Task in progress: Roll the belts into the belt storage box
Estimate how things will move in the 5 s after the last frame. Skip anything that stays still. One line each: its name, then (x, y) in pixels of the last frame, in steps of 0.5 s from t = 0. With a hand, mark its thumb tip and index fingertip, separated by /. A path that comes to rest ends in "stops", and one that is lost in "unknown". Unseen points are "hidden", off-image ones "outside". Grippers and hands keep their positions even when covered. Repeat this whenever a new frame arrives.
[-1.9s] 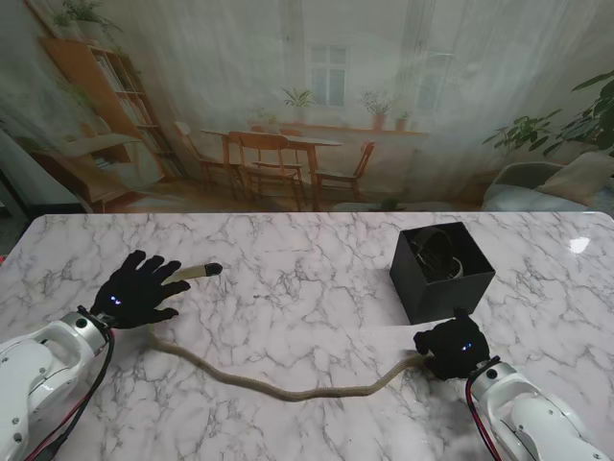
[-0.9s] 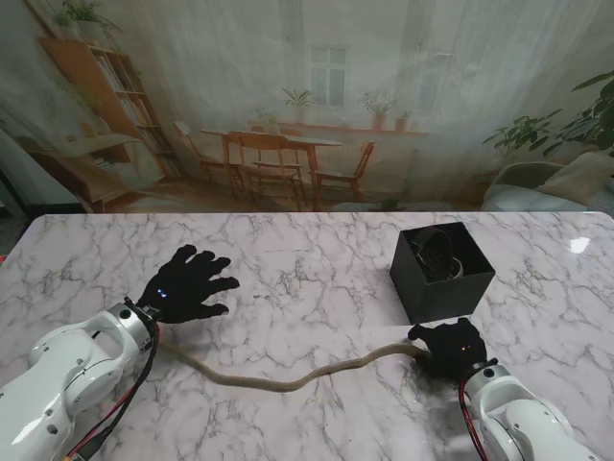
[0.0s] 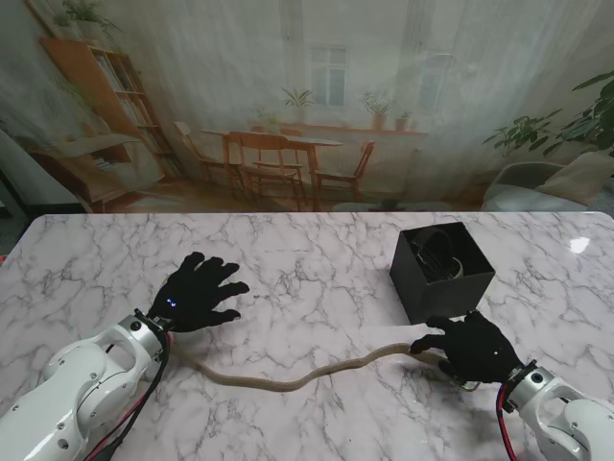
khaki woven belt: (277, 351) (277, 351) (282, 343) (280, 344) (280, 344) (279, 343) (280, 343) (280, 344) (278, 345) (279, 344) (282, 339)
right robot hand: (439, 364)/(413, 350) (440, 359)/(426, 356) (444, 352)/(428, 343) (436, 370)/(423, 352) (429, 373)/(419, 350) (423, 377)/(402, 348) (423, 379)/(408, 361) (414, 377)/(409, 361) (409, 371)/(391, 349) (404, 367)/(384, 349) (402, 376)/(395, 359)

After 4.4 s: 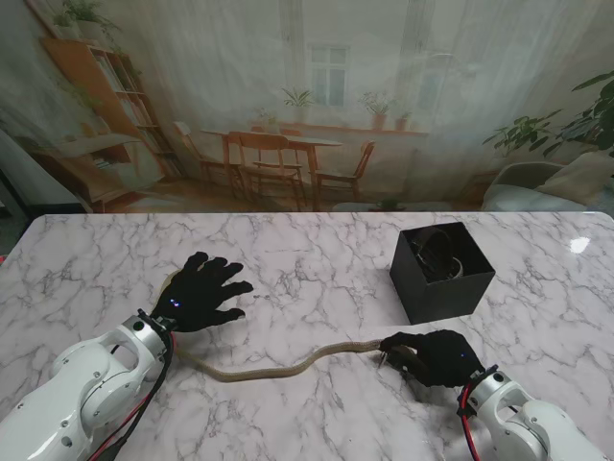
khaki woven belt: (278, 345) (281, 340) (290, 337) (293, 335) (294, 335) (293, 339) (292, 342) (292, 339) (294, 337) (303, 337) (307, 338)
right robot hand: (404, 366)/(382, 348) (402, 374)/(393, 357) (415, 374)/(402, 367) (415, 380)/(401, 377) (410, 383)/(397, 379) (403, 379)/(393, 370) (396, 371)/(386, 362) (392, 363)/(374, 360) (395, 363)/(381, 363) (399, 385)/(386, 368) (413, 384)/(389, 366)

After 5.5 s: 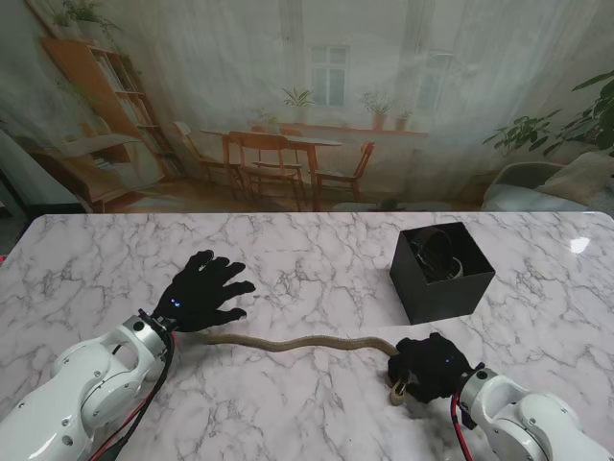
khaki woven belt: (307, 339) (305, 340) (306, 335) (312, 333) (322, 334) (325, 334) (325, 336) (324, 338) (326, 337) (330, 336) (334, 338)
right robot hand: (407, 388)/(392, 377) (398, 381)/(388, 368) (390, 376)/(369, 352) (385, 379)/(373, 356) (394, 389)/(381, 366) (401, 387)/(377, 367) (398, 389)/(378, 371) (390, 386)/(378, 362) (386, 380)/(377, 357) (383, 377)/(378, 361) (396, 387)/(380, 370)

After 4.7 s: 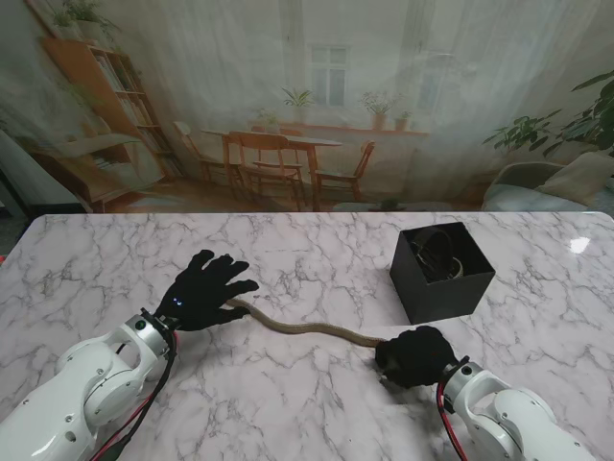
khaki woven belt: (331, 335) (336, 340) (336, 338) (336, 339) (338, 339) (341, 341) (345, 341) (349, 338) (353, 340) stops
right robot hand: (383, 376)/(379, 362) (404, 393)/(381, 375) (417, 384)/(382, 367) (415, 382)/(380, 368) (406, 382)/(380, 366) (396, 389)/(383, 365) (389, 381)/(371, 354) (385, 380)/(369, 363) (394, 384)/(377, 370) (414, 386)/(377, 371) (413, 385)/(379, 374)

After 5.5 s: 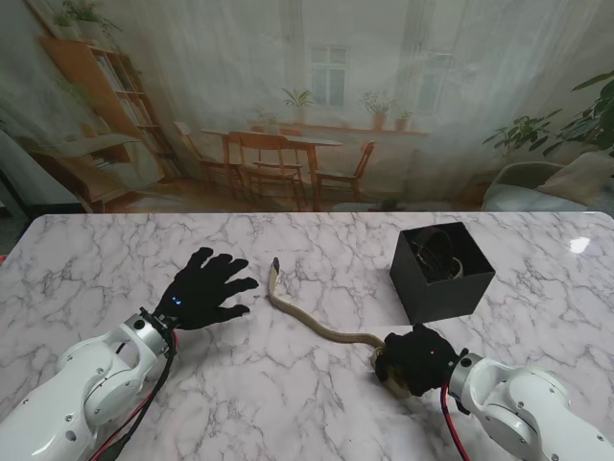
right robot hand: (406, 382)/(381, 376) (404, 384)/(382, 376) (402, 387)/(386, 376) (401, 386)/(382, 370) (399, 383)/(374, 362) (403, 385)/(373, 364) (411, 390)/(375, 369) (414, 391)/(375, 370) (410, 388)/(376, 373) stops

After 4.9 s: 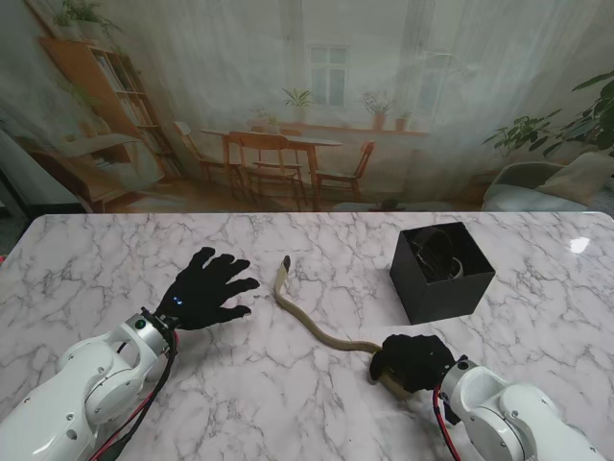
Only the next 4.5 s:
khaki woven belt: (357, 348) (357, 349) (359, 355) (362, 355) (367, 348) (371, 343) stops
right robot hand: (404, 386)/(374, 377) (401, 386)/(369, 373) (393, 385)/(371, 371) (382, 384)/(370, 358) (376, 380)/(358, 348) (376, 373)/(360, 338) (377, 368)/(359, 339) (376, 371)/(351, 347) (376, 369)/(353, 345) (376, 368)/(355, 343)

